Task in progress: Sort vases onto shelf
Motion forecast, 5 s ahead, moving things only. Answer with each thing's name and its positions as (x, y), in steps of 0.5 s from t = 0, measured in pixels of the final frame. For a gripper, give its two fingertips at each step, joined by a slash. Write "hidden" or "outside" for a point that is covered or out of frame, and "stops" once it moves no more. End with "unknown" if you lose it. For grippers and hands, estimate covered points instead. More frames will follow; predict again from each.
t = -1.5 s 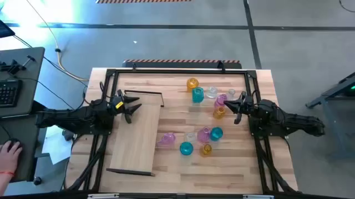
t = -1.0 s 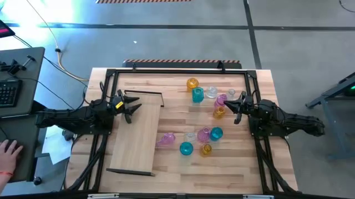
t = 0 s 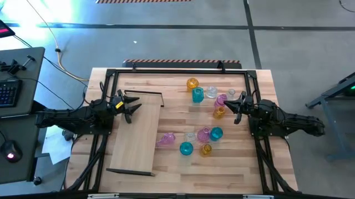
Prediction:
robot's right gripper: (223, 102)/(223, 102) (223, 102)/(223, 102) (223, 102)/(223, 102) (223, 102)/(223, 102) (223, 102)/(223, 102) (223, 102)/(223, 102) (223, 102)/(223, 102) (230, 93)/(230, 93) (241, 86)/(241, 86) (246, 83)/(246, 83) (241, 78)/(241, 78)

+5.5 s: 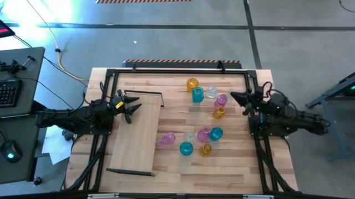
robot's left gripper: (140, 99)/(142, 105) (140, 99)/(142, 105) (140, 99)/(142, 105) (140, 99)/(142, 104) (140, 99)/(142, 104) (139, 98)/(141, 102) (137, 96)/(137, 100) (136, 78)/(137, 85) (159, 70)/(161, 79) (160, 68)/(162, 76) (162, 66)/(165, 74)
robot's right gripper: (229, 93)/(229, 93) (224, 102)/(224, 102) (231, 100)/(231, 100) (217, 90)/(217, 90) (180, 91)/(180, 91) (163, 107)/(163, 107) (161, 110)/(161, 110) (179, 100)/(179, 100) (192, 108)/(192, 108) (193, 105)/(193, 105) (203, 103)/(203, 103)

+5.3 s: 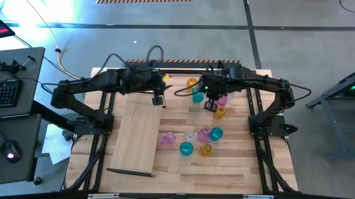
robot's left gripper: (171, 78)/(172, 85) (163, 84)/(164, 91) (160, 92)/(162, 99) (151, 101)/(153, 108) (144, 106)/(146, 113) stops
robot's right gripper: (208, 93)/(208, 93) (210, 98)/(210, 98) (204, 112)/(204, 112) (202, 114)/(202, 114) (206, 122)/(206, 117) (208, 130)/(209, 124) (205, 130)/(207, 124) (206, 129)/(207, 123) (205, 131)/(207, 125) (205, 131)/(205, 128) (205, 129)/(206, 129)

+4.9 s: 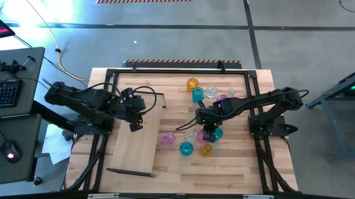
pink glass vase: (203, 135) (198, 122) (191, 113) (169, 116) (157, 111) (153, 108) (153, 108) (155, 108) (156, 109) (156, 107) (155, 105)
robot's left gripper: (143, 105)/(145, 112) (139, 100)/(141, 107) (138, 100)/(141, 107) (136, 99)/(139, 106) (139, 107)/(141, 113) (143, 105)/(145, 112) (146, 103)/(148, 109) (147, 106)/(150, 112) (150, 106)/(152, 113) (149, 107)/(152, 113) (152, 106)/(154, 112)
robot's right gripper: (205, 129)/(205, 129) (207, 119)/(207, 119) (197, 111)/(197, 111) (174, 109)/(174, 109) (164, 106)/(164, 106) (162, 105)/(162, 105) (162, 102)/(162, 102) (163, 103)/(163, 103) (162, 102)/(162, 102) (154, 105)/(154, 105) (152, 100)/(152, 100)

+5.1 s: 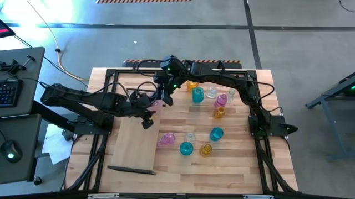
pink glass vase: (155, 105) (156, 101) (156, 99) stops
robot's left gripper: (153, 105)/(156, 111) (155, 100)/(158, 106) (155, 98)/(159, 104) (156, 96)/(160, 102) (155, 94)/(159, 100) (156, 95)/(159, 101) (156, 95)/(160, 100) (156, 96)/(160, 101) (158, 101)/(160, 107) (135, 88)/(138, 93) (124, 88)/(127, 94)
robot's right gripper: (152, 99)/(152, 99) (152, 96)/(152, 96) (152, 95)/(152, 95) (152, 93)/(152, 92) (151, 92)/(151, 90) (150, 92)/(150, 90) (148, 90)/(148, 88) (149, 84)/(149, 82) (171, 76)/(172, 73) (170, 93)/(170, 93) (163, 97)/(163, 97)

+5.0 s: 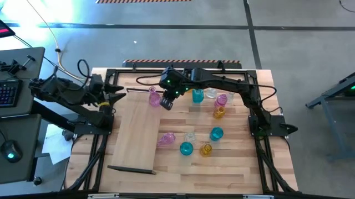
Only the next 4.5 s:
pink glass vase: (154, 98) (154, 98) (152, 98) (148, 97) (143, 97) (140, 97) stops
robot's left gripper: (124, 88)/(127, 94) (124, 90)/(125, 97) (124, 92)/(125, 98) (124, 91)/(125, 98) (125, 92)/(127, 98) (126, 92)/(128, 99) (127, 92)/(128, 98) (128, 92)/(129, 98) stops
robot's right gripper: (163, 97)/(163, 97) (160, 101)/(160, 101) (160, 99)/(160, 99) (155, 99)/(155, 99) (148, 103)/(148, 103) (145, 101)/(145, 101) (142, 100)/(142, 100) (139, 101)/(139, 101) (143, 104)/(143, 104) (144, 101)/(144, 101)

